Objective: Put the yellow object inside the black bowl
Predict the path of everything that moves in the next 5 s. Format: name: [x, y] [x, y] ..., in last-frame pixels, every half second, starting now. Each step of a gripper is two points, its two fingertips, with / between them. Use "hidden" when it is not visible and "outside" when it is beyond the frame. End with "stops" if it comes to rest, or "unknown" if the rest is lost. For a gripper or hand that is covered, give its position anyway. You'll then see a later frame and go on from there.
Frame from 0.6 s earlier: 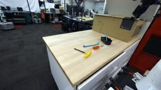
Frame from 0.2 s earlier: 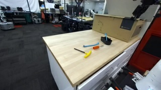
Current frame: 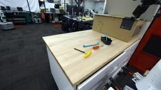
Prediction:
yellow T-handle hex key: [84, 53] [84, 53] [84, 53] [84, 53] [84, 53] [84, 53] [84, 53] [84, 53] [84, 53] [86, 52] [91, 45]
gripper: [137, 18]/[132, 20] [136, 18]/[132, 19] [124, 19]/[121, 21] [110, 28]/[108, 30] [98, 37]/[96, 40] [90, 43]/[87, 47] [87, 46]/[84, 50] [87, 50]/[83, 54] [87, 52]/[84, 54] [86, 52]/[86, 53] [92, 45]/[92, 45]

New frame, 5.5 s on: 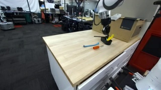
yellow T-handle hex key: [106, 38] [114, 36] [115, 36] [115, 36] [114, 37] [114, 37] [113, 37] [111, 37] [110, 38] [110, 39] [109, 39]
gripper: [107, 37]/[107, 38] [115, 37]/[114, 37] [116, 36]/[115, 36] [116, 37]/[115, 37] [115, 38]/[114, 38] [114, 38]/[113, 38] [114, 38]/[113, 38] [111, 38]/[110, 38] [110, 39]/[110, 40] [111, 40]/[108, 40] [112, 36]/[107, 37]

